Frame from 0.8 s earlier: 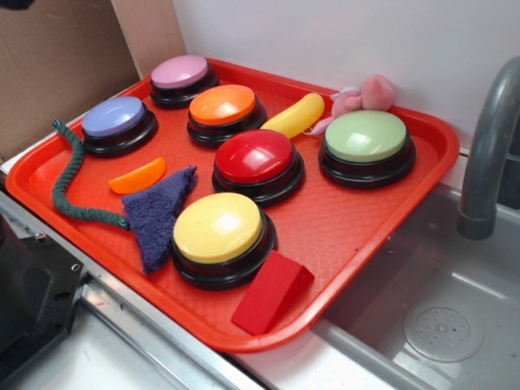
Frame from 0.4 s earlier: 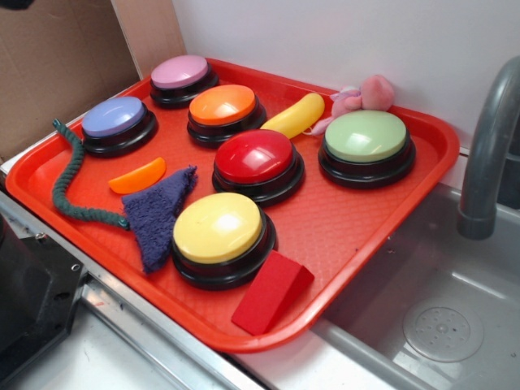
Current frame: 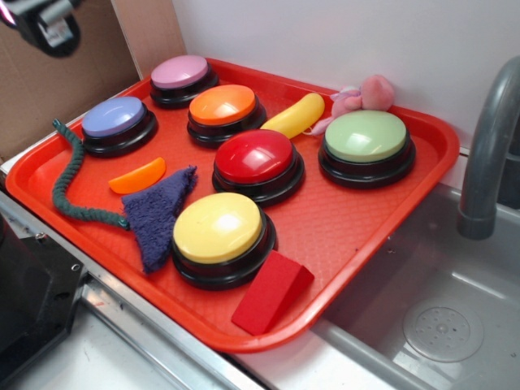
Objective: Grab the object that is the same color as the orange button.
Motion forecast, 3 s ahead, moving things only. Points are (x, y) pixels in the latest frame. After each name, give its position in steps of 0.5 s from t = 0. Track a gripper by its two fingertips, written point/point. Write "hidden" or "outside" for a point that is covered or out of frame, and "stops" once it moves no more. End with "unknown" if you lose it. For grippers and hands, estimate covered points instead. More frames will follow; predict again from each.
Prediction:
robot's right gripper: (37, 26)/(72, 45) (84, 76)/(110, 97) (110, 121)/(133, 142) (128, 157)/(150, 180) (135, 169)/(156, 193) (142, 175)/(155, 190) (142, 175)/(154, 188)

